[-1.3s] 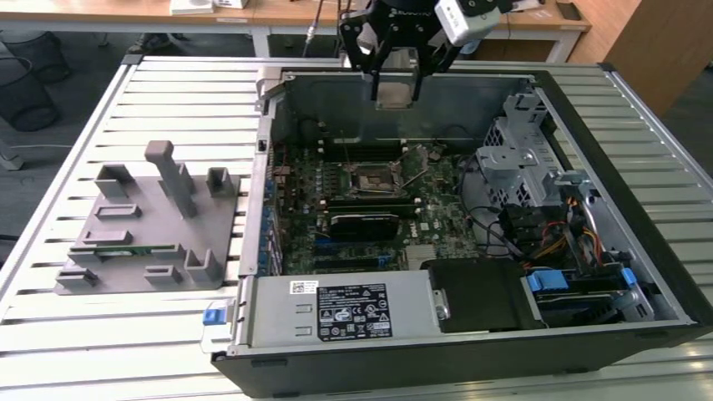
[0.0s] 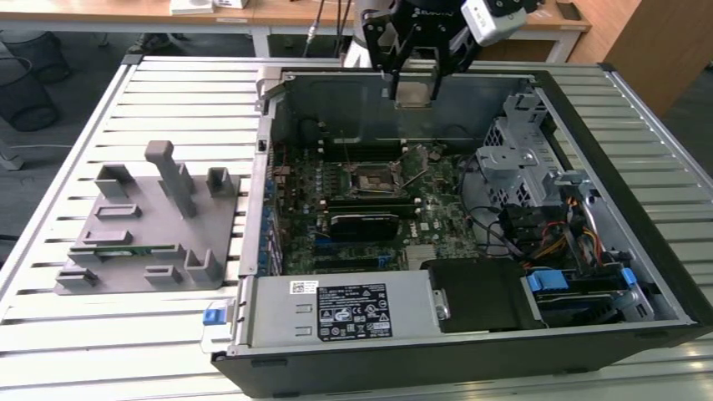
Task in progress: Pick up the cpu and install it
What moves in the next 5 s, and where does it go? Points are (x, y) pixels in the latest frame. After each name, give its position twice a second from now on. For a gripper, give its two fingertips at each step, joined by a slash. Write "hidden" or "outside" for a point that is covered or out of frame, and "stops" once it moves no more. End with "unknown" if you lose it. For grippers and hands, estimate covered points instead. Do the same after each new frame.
square silver CPU chip: (413, 95) (411, 95) (409, 95) (407, 96) (405, 96) (403, 97) (400, 98) stops
gripper: (427, 103)/(393, 102) (427, 103)/(393, 102) (428, 104)/(394, 102) (428, 105)/(394, 102) (420, 105)/(386, 102) (414, 106)/(380, 102) (415, 108)/(381, 102) (415, 110)/(381, 102) (415, 111)/(382, 102) stops

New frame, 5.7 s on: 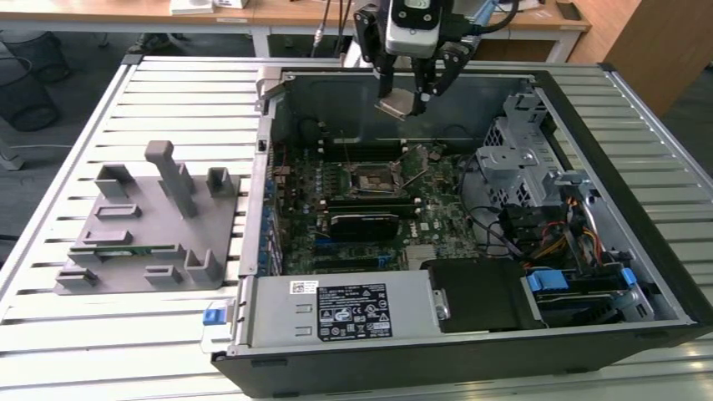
gripper: (414, 118)/(386, 103) (414, 120)/(388, 104) (413, 121)/(389, 104) (412, 123)/(390, 104) (412, 124)/(392, 105) (411, 125)/(393, 105) (410, 127)/(394, 106) (408, 127)/(395, 106) (407, 129)/(395, 107) stops

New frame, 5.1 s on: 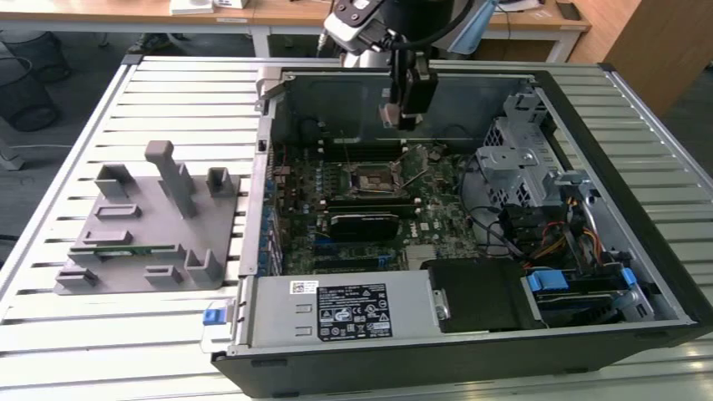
square silver CPU chip: (397, 115) (395, 119) (393, 123) (393, 127) (392, 131) (392, 135) (385, 136) (382, 138) (381, 140) (380, 143) (379, 146)
gripper: (404, 134)/(397, 112) (400, 137)/(394, 115) (397, 143)/(391, 121) (397, 147)/(392, 125) (397, 150)/(393, 129) (397, 153)/(392, 131) (390, 155)/(385, 134) (385, 155)/(381, 134) (384, 158)/(380, 137) (384, 160)/(379, 140) (383, 163)/(378, 142)

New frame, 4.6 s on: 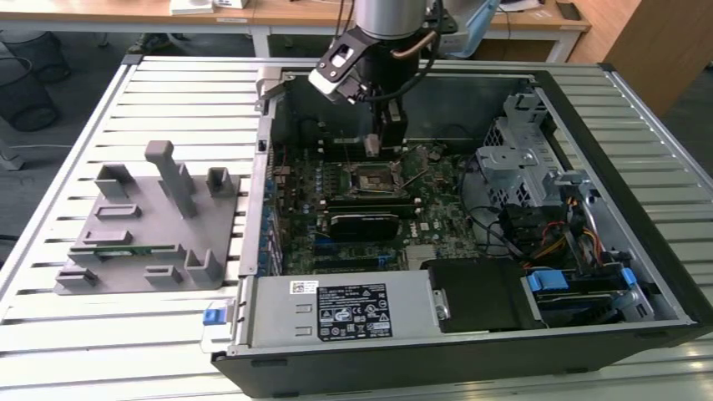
square silver CPU chip: (380, 144) (379, 146) (379, 149) (378, 152) (378, 154) (377, 157) (377, 161) (377, 164) (376, 166) stops
gripper: (384, 161)/(379, 140) (383, 163)/(378, 143) (382, 166)/(378, 145) (381, 168)/(377, 148) (381, 171)/(376, 151) (380, 174)/(376, 154) (380, 177)/(376, 157) (379, 180)/(375, 160) (379, 182)/(375, 162) stops

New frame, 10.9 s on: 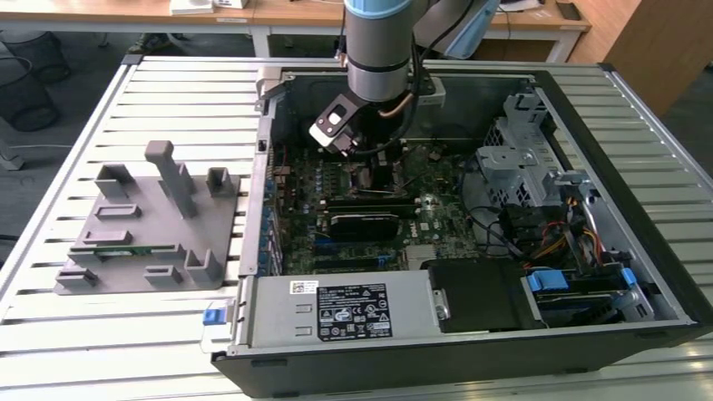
gripper: (375, 195)/(371, 172) (376, 192)/(371, 171) (375, 187)/(372, 173) (374, 180)/(373, 177) (374, 177)/(374, 176) (374, 176)/(374, 175) (374, 174)/(374, 174) (374, 172)/(374, 172) (374, 170)/(374, 170) stops

